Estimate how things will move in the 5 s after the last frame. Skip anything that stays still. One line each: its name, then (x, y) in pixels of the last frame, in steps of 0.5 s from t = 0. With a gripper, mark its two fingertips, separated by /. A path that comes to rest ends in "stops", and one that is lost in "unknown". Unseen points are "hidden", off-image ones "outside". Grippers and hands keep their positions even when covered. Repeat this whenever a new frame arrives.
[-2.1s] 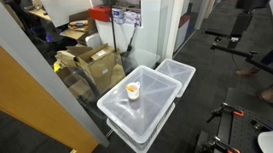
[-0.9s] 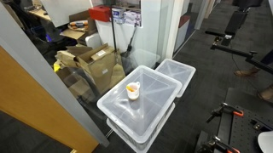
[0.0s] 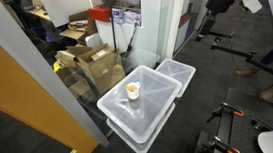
gripper: (199, 31)/(197, 40) (188, 33)/(189, 43) (176, 38)/(179, 48) (164, 47)/(168, 57) (159, 51)/(162, 61) (159, 52)/(162, 61) (155, 55)/(158, 65) (147, 61)/(151, 71) (144, 67)/(146, 75) (139, 70)/(141, 77) (136, 75)/(138, 82)

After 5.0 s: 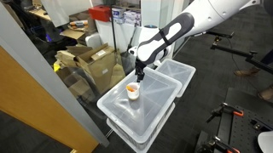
orange marker: (131, 90) (131, 90) (131, 90) (131, 90) (131, 90) (131, 90) (131, 90) (130, 90) (129, 89) (127, 86) (124, 83)
gripper: (136, 75)/(138, 82) (134, 80)/(136, 86) (133, 82)/(135, 88) (133, 84)/(134, 88) (132, 84)/(134, 89) (131, 86)/(133, 90) (130, 88)/(131, 91) (129, 89)/(130, 91) (127, 88)/(128, 89) (123, 84)/(124, 86) (121, 81)/(122, 83)

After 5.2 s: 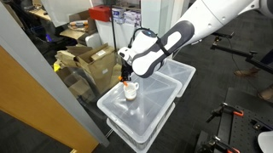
orange marker: (123, 82) (130, 74) (136, 67) (142, 61) (148, 60) (153, 59) (153, 63) (152, 68) (151, 76) (150, 80) (150, 80)
gripper: (121, 79)/(122, 81) (126, 71)/(126, 73) (134, 64)/(134, 66) (142, 57)/(142, 59) (149, 55)/(148, 57) (153, 55)/(152, 56) (153, 59)/(152, 59) (151, 65)/(150, 65) (153, 66)/(151, 67) (153, 64)/(148, 66) (147, 61)/(141, 65)

